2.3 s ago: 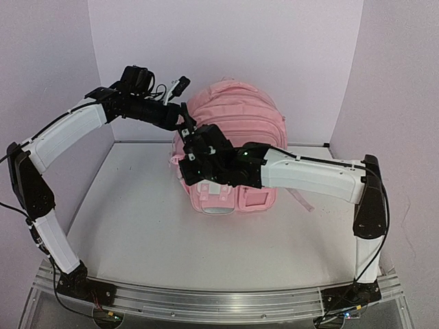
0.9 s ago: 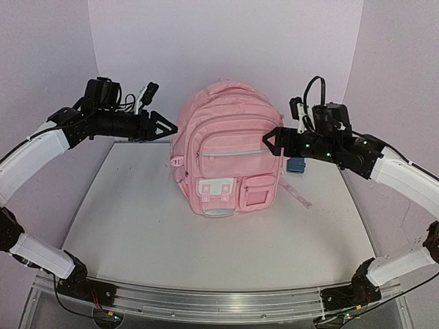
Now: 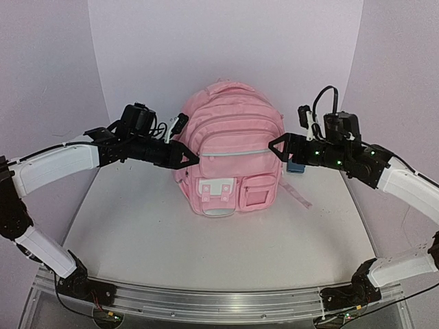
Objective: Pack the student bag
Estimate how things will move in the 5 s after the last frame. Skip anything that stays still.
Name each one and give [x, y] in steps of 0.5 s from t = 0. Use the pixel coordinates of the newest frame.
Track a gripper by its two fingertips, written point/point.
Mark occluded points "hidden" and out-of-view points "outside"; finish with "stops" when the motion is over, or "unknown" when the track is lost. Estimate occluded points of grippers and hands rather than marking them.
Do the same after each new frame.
robot's left gripper: [194, 161]/[198, 161] [195, 159]/[198, 160] [199, 159]/[201, 160] [202, 159]/[202, 159] [200, 150]/[203, 153] [201, 150]/[204, 153] [202, 154]/[203, 155] [201, 154]/[201, 154] [199, 147]/[200, 148] [198, 147]/[198, 148] [188, 143]/[189, 144]
robot's right gripper: [270, 145]/[289, 148] [271, 145]/[289, 148] [270, 146]/[288, 149] [270, 147]/[288, 151] [268, 150]/[285, 152] [267, 152]/[283, 154] [266, 154]/[282, 156] [265, 153]/[280, 154] [267, 147]/[283, 149] [270, 139]/[279, 139] [269, 142]/[269, 142]

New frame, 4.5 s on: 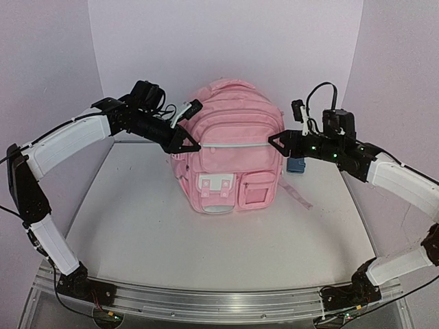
pink backpack: [228, 147] [226, 146] [225, 148] [224, 151] [219, 155] [217, 158] [219, 158] [221, 158] stops
robot's left gripper: [198, 147]/[198, 148] [189, 144]/[190, 145] [185, 135]/[186, 136] [200, 157]/[201, 158] [213, 162]/[217, 169] [170, 135]/[186, 142] [148, 146]/[168, 147] [173, 154]/[176, 155] [185, 160]/[185, 160] stops
robot's right gripper: [270, 140]/[280, 139] [269, 141]/[269, 141] [265, 145]/[265, 145] [262, 143]/[262, 143] [261, 138]/[271, 138] [252, 153]/[261, 160] [218, 186]/[227, 194] [212, 188]/[221, 196] [218, 181]/[224, 188] [216, 181]/[221, 186] [212, 188]/[218, 194]

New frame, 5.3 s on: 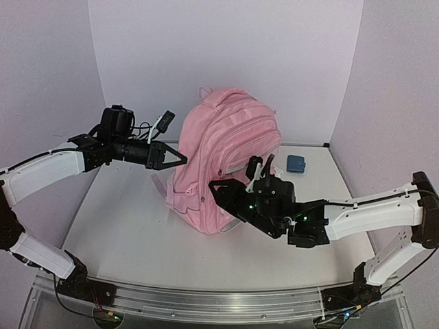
pink backpack: [223, 159] [224, 158] [223, 158] [221, 158] [219, 157] [216, 157] [213, 157] [213, 157] [213, 157] [210, 157] [208, 158]
robot's left gripper: [186, 160]/[186, 160] [187, 160]/[187, 160] [186, 160]/[186, 160] [185, 159]/[185, 159] [180, 158]/[180, 158] [174, 156]/[174, 156] [166, 152]/[166, 152] [167, 154]/[167, 154] [167, 154]/[167, 154] [164, 153]/[164, 153] [158, 152]/[158, 152]
robot's right gripper: [212, 183]/[219, 189] [212, 178]/[220, 183] [217, 172]/[219, 173] [222, 157]/[222, 157] [231, 139]/[231, 139] [239, 119]/[239, 119] [248, 96]/[253, 103] [215, 109]/[232, 109] [223, 131]/[231, 128] [241, 122]/[242, 122] [268, 126]/[270, 127]

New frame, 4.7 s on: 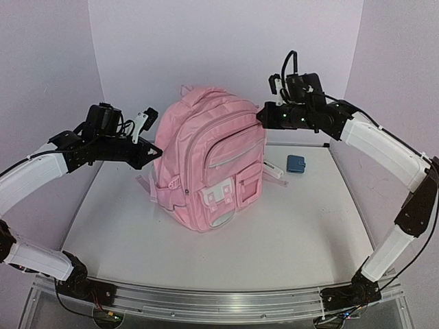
pink backpack: [209, 158] [207, 158] [198, 157] [188, 156] stops
white stapler: [271, 169] [271, 169] [271, 169] [271, 169] [271, 169] [270, 169] [271, 159] [272, 132] [265, 110] [230, 114] [207, 122]
robot's left gripper: [160, 153]/[160, 153] [156, 151]/[156, 151] [149, 149]/[149, 149] [137, 145]/[138, 145] [124, 144]/[141, 144] [133, 144]/[143, 140] [159, 141]/[168, 145] [181, 139]/[192, 146] [185, 145]/[193, 151] [186, 153]/[192, 160] [186, 156]/[192, 162]
robot's right gripper: [261, 116]/[262, 116] [267, 135]/[268, 135] [268, 133]/[276, 139] [269, 155]/[286, 156] [271, 171]/[287, 168] [269, 174]/[281, 170] [269, 174]/[275, 172] [275, 158]/[282, 157] [259, 117]/[266, 116] [230, 121]/[237, 118] [200, 138]/[208, 136]

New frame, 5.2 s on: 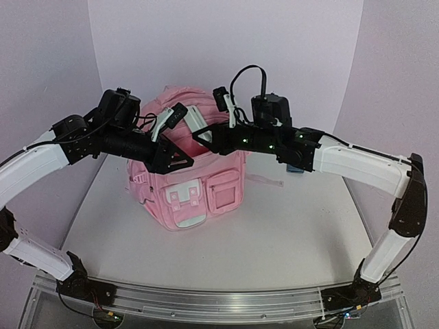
blue wallet: [296, 164] hidden [296, 164] [296, 164] [296, 164] [296, 164] [296, 164] [296, 160] [286, 137] [263, 91] [218, 109]
robot's left gripper: [187, 158]/[193, 164] [185, 159]/[191, 164] [183, 158]/[190, 164] [169, 133]/[180, 137] [166, 133]/[177, 134] [165, 144]/[176, 144] [164, 143]/[176, 143] [164, 144]/[176, 144] [171, 153]/[181, 153] [177, 159]/[186, 161] [178, 163]/[186, 166]
robot's right gripper: [196, 135]/[204, 133] [193, 134]/[203, 131] [192, 135]/[206, 131] [248, 103]/[270, 105] [298, 144]/[310, 150] [304, 166]/[311, 172] [301, 167]/[305, 172] [302, 166]/[302, 166] [312, 133]/[312, 133] [283, 100]/[283, 100] [238, 113]/[238, 113]

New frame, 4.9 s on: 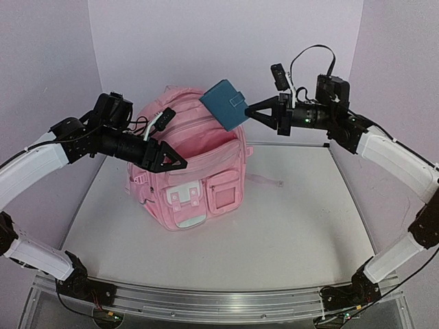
blue wallet: [225, 105] [206, 125] [205, 146] [202, 157] [202, 157] [202, 157] hidden hidden hidden hidden hidden
robot's left gripper: [178, 163]/[186, 165] [178, 163]/[186, 166] [172, 161]/[183, 165] [170, 159]/[181, 163] [165, 144]/[175, 149] [175, 158]/[185, 167] [173, 160]/[175, 163] stops
robot's right gripper: [247, 111]/[247, 111] [226, 131]/[226, 131] [230, 143]/[230, 138] [229, 139]/[232, 127] [244, 117]/[254, 119] [251, 141]/[255, 152] [246, 142]/[247, 156] [240, 145]/[239, 159] [242, 140]/[238, 151] [242, 137]/[238, 148] [239, 142]/[237, 147]

